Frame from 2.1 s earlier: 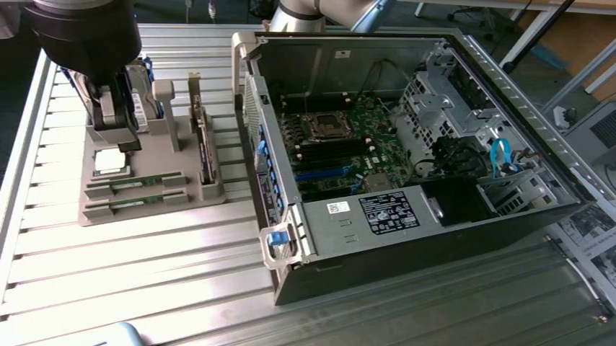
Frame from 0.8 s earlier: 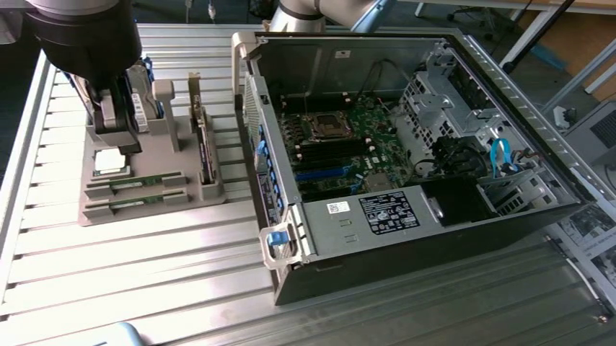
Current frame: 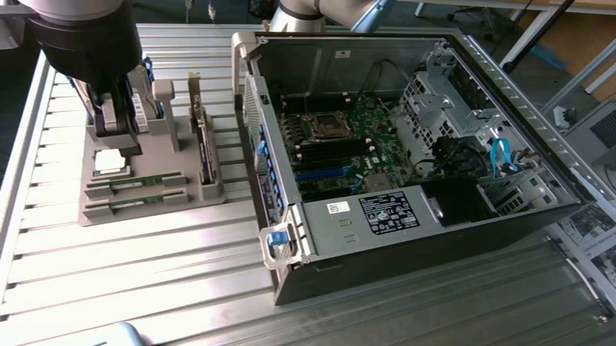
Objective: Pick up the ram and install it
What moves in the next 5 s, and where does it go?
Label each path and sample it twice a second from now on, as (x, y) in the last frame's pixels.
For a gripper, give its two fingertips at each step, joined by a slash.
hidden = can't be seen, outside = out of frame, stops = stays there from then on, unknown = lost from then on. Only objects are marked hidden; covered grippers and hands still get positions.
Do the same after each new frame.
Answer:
gripper: (129, 135)/(131, 152) (129, 136)/(131, 153) (129, 137)/(131, 154) (129, 138)/(131, 156) (128, 140)/(130, 157) (129, 141)/(131, 159) (129, 143)/(131, 160) (130, 145)/(132, 162) stops

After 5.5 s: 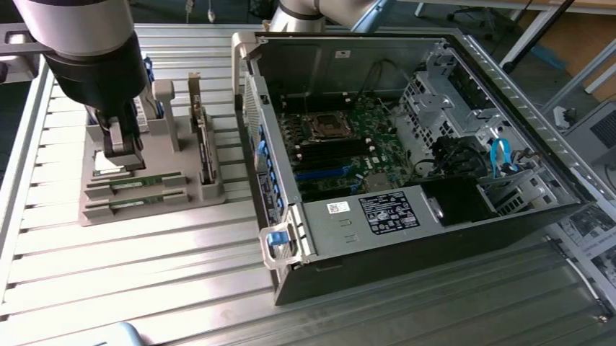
gripper: (132, 151)/(134, 168) (133, 152)/(135, 169) (133, 153)/(135, 170) (134, 155)/(136, 171) (134, 156)/(136, 173) (135, 158)/(137, 175) (136, 160)/(138, 176) (136, 161)/(138, 178) (137, 163)/(139, 179) stops

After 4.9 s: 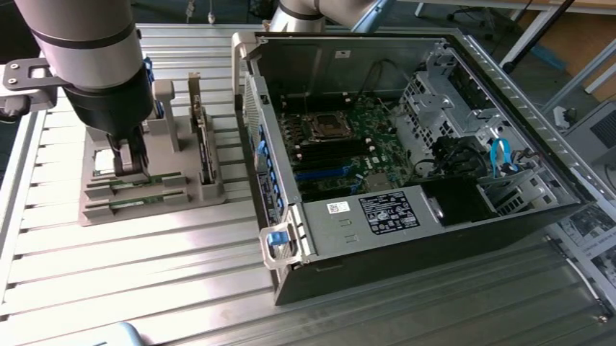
gripper: (138, 166)/(140, 182) (138, 167)/(141, 183) (139, 169)/(141, 185) (139, 170)/(142, 186) (140, 172)/(142, 188) (140, 173)/(142, 189) (140, 176)/(142, 192) (140, 177)/(142, 193) (140, 179)/(142, 195) stops

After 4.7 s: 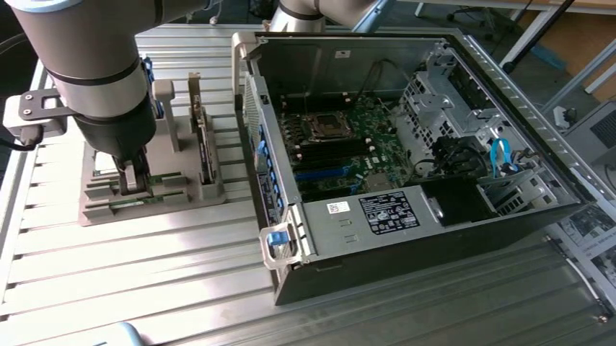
gripper: (140, 182)/(143, 198) (140, 183)/(142, 199) (140, 186)/(142, 202) (140, 188)/(142, 204) (140, 191)/(142, 207) (140, 192)/(142, 208) (141, 194)/(143, 210) (141, 195)/(143, 211) (141, 195)/(143, 211) (141, 198)/(143, 209) (142, 202)/(142, 204)

